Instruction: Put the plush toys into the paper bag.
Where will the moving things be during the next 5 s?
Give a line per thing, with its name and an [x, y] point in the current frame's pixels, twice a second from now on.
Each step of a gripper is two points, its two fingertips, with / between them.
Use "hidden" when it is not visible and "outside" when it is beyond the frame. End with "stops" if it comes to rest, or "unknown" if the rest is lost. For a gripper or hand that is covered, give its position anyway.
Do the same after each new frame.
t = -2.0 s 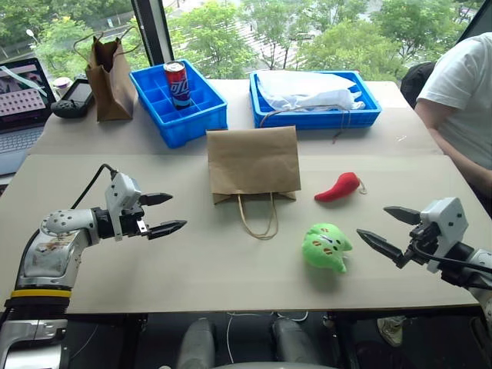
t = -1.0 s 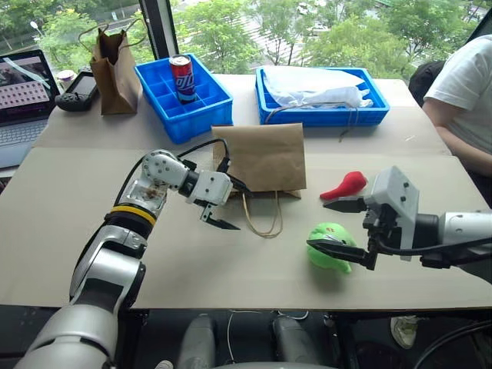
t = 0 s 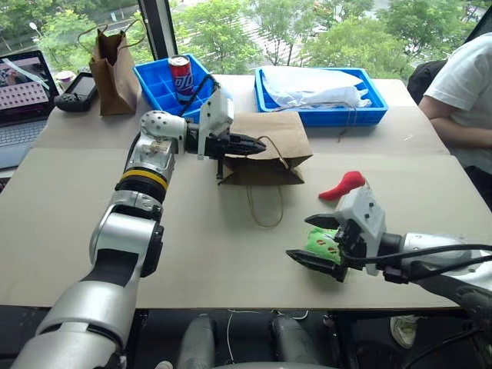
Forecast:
brown paper bag: [264, 149] [254, 158] [256, 161] [254, 163] [247, 156] [252, 153] [258, 149] [264, 145] [264, 149] stops
green plush toy: [331, 247] [331, 247] [329, 247] [323, 244] [323, 244] [325, 245] [328, 246] [331, 247] [331, 245] [343, 197] [302, 173]
left gripper: [266, 145]/[266, 148] [251, 151]/[251, 154] [259, 163]/[259, 165] [258, 138]/[258, 141] [239, 94]/[239, 96] [244, 95]/[244, 97] [255, 96]/[255, 99] [265, 98]/[265, 101] [270, 107]/[270, 109] [274, 110]/[274, 112] [279, 113]/[279, 115]
right gripper: [304, 220]/[286, 251] [260, 213]/[258, 214] [261, 191]/[259, 193] [259, 195]/[256, 198] [258, 200]/[254, 203] [278, 194]/[269, 201] [302, 187]/[287, 199] [327, 179]/[304, 198] [335, 225]/[318, 242] [350, 188]/[343, 197] [306, 165]/[302, 172]

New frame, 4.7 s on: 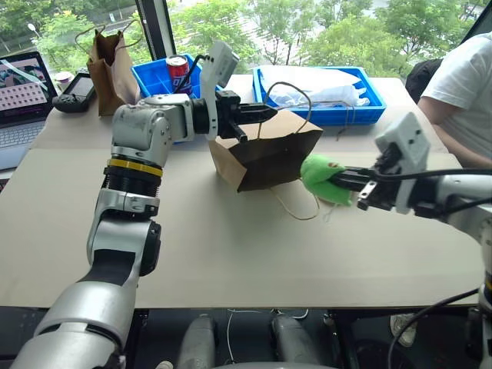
brown paper bag: [265, 150] [264, 150] [264, 151] [274, 149] [282, 153] [273, 162] [275, 163] [282, 165] [285, 165] [289, 164] [292, 163]
green plush toy: [325, 179] [287, 169] [263, 162] [268, 159] [271, 160] [265, 164] [265, 165] [268, 167] stops
red chili plush toy: hidden hidden hidden [342, 183] [342, 184] [347, 182] [354, 176] [344, 179] [305, 186] [293, 177] [293, 173]
left gripper: [278, 111]/[278, 113] [280, 115]/[280, 117] [282, 117]/[282, 120] [280, 119]/[280, 121] [269, 117]/[269, 120] [262, 115]/[262, 117] [277, 116]/[277, 119] [287, 118]/[287, 120] [291, 119]/[291, 121] stops
right gripper: [332, 172]/[327, 179] [289, 160]/[285, 167] [265, 151]/[257, 158] [302, 157]/[282, 165] [365, 170]/[338, 176] [378, 171]/[357, 172] [367, 173]/[357, 177] [349, 176]/[343, 181] [307, 178]/[302, 184] [305, 166]/[294, 170] [326, 173]/[305, 180]

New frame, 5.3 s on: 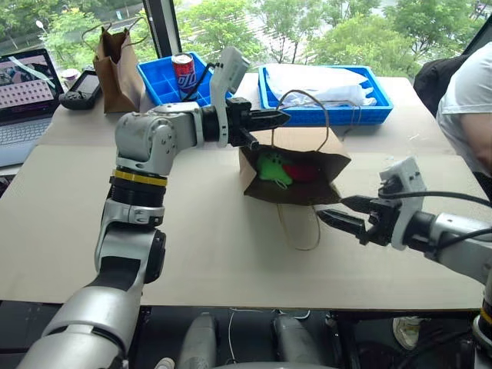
brown paper bag: [292, 165] [291, 165] [279, 162] [266, 161] [270, 162] [268, 173] [266, 185] [266, 185] [266, 185] [264, 184] [262, 183]
green plush toy: [273, 167] [272, 167] [270, 165] hidden [258, 166] hidden hidden hidden hidden hidden hidden
left gripper: [291, 115]/[291, 118] [289, 116]/[289, 119] [271, 101]/[271, 103] [251, 91]/[251, 93] [247, 108]/[250, 112] [242, 108]/[251, 119] [238, 108]/[253, 125] [220, 127]/[231, 146] [215, 157]/[223, 180] [218, 176]/[226, 201] [233, 178]/[244, 201]
right gripper: [341, 201]/[316, 213] [308, 211]/[298, 216] [304, 168]/[299, 170] [304, 119]/[300, 121] [307, 130]/[302, 134] [317, 146]/[306, 155] [326, 162]/[311, 175] [314, 169]/[304, 178] [286, 184]/[281, 189] [265, 189]/[262, 191] [262, 185]/[260, 187]

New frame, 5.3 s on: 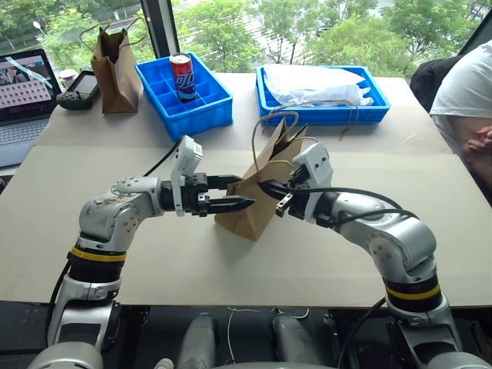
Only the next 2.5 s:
brown paper bag: [261, 183] [264, 192] [270, 204] [269, 205] [266, 204] [265, 203]
left gripper: [243, 180]/[255, 201] [240, 180]/[245, 190] [234, 175]/[237, 180] [222, 178]/[226, 192] [204, 164]/[203, 193] [184, 155]/[181, 188]
right gripper: [261, 182]/[258, 184] [296, 199]/[294, 201] [340, 220]/[338, 222] [349, 219]/[346, 221] [351, 219]/[349, 221] [359, 224]/[357, 227]

